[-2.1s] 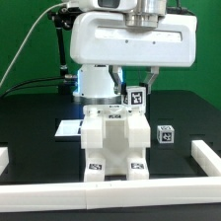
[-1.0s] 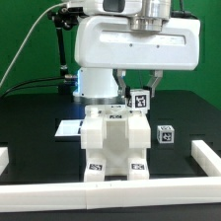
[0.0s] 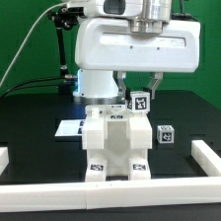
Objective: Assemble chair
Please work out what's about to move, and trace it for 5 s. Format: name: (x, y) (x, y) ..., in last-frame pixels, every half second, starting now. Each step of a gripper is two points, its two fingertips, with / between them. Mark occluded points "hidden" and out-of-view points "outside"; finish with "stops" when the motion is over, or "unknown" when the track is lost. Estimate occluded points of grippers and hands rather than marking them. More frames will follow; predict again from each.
white cube nut with markers: (138, 102) (141, 104) (141, 104) (141, 104) (141, 104) (139, 104) (140, 104) (141, 104) stops
white chair with markers: (117, 142) (117, 142) (117, 142) (117, 142) (117, 142) (115, 142) (117, 142) (119, 141) (124, 140) stops
gripper: (128, 99)/(144, 99) (119, 99)/(153, 99) (118, 99)/(154, 99) (125, 99)/(162, 98) (120, 99)/(156, 99) (130, 99)/(147, 99) (130, 99)/(147, 99) (131, 99)/(149, 99) (133, 100)/(151, 100) (127, 99)/(164, 99) (116, 100)/(157, 99)

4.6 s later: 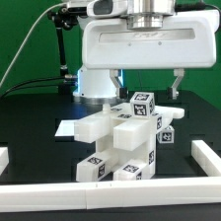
white chair with markers: (125, 140) (125, 140) (125, 140) (125, 140) (125, 140) (126, 139) (128, 140) (130, 140) (130, 141) stops
gripper: (127, 98)/(167, 99) (117, 100)/(157, 99) (129, 95)/(162, 89) (128, 96)/(151, 89) (126, 105)/(149, 97) (131, 105)/(152, 99) (134, 102)/(149, 100) (133, 102)/(151, 102) (135, 102)/(153, 103) (138, 102)/(154, 104) (130, 101)/(164, 104)

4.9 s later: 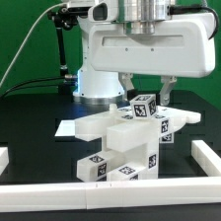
gripper: (134, 101)/(159, 104) (119, 102)/(161, 101) (123, 103)/(161, 99) (126, 107)/(153, 100) (129, 107)/(154, 101) (134, 105)/(150, 103) (137, 104)/(155, 104) (139, 104)/(156, 105) (142, 103)/(156, 105) (127, 103)/(165, 104) (126, 106)/(167, 103)

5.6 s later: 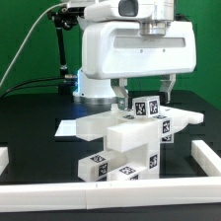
white cube nut with markers: (146, 107) (146, 107) (148, 108) (148, 108) (151, 109) (151, 109) (151, 109) (152, 109) (153, 110) (154, 110) (156, 110)
white chair with markers: (133, 141) (134, 141) (137, 141) (138, 141) (140, 142) (140, 142) (140, 142) (142, 142) (143, 142) (145, 142) (148, 142)
gripper: (129, 108)/(160, 104) (137, 107)/(153, 105) (138, 107)/(156, 106) (139, 107)/(156, 107) (140, 106)/(157, 107) (134, 106)/(177, 106) (133, 108)/(171, 106) (138, 109)/(160, 107) (141, 108)/(160, 108) (145, 107)/(163, 108) (149, 107)/(165, 108)

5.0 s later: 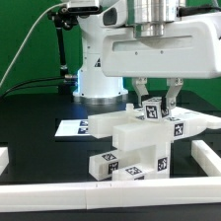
white cube nut with markers: (156, 110) (153, 110) (155, 111) (155, 111) (155, 111) (150, 111) (148, 112) (146, 113) (147, 114) stops
gripper: (149, 107)/(165, 108) (148, 108)/(160, 109) (142, 105)/(178, 107) (139, 108)/(182, 106) (127, 114)/(170, 112) (140, 113)/(160, 113) (139, 114)/(156, 114) (136, 115)/(150, 116) (137, 113)/(161, 116) (131, 113)/(175, 113) (125, 115)/(168, 113)

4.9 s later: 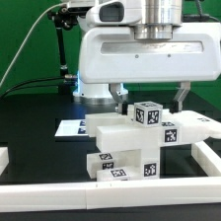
white cube nut with markers: (148, 114) (147, 114) (146, 115) (144, 115) (144, 116) (145, 116) (146, 116) (146, 116) (146, 116) (144, 117) (142, 117)
gripper: (128, 114)/(171, 113) (130, 116)/(163, 115) (137, 116)/(156, 116) (137, 115)/(152, 117) (137, 116)/(149, 117) (134, 117)/(176, 118) (130, 118)/(175, 117) (126, 121)/(165, 117) (133, 120)/(159, 118) (135, 119)/(155, 119) (134, 119)/(152, 120)

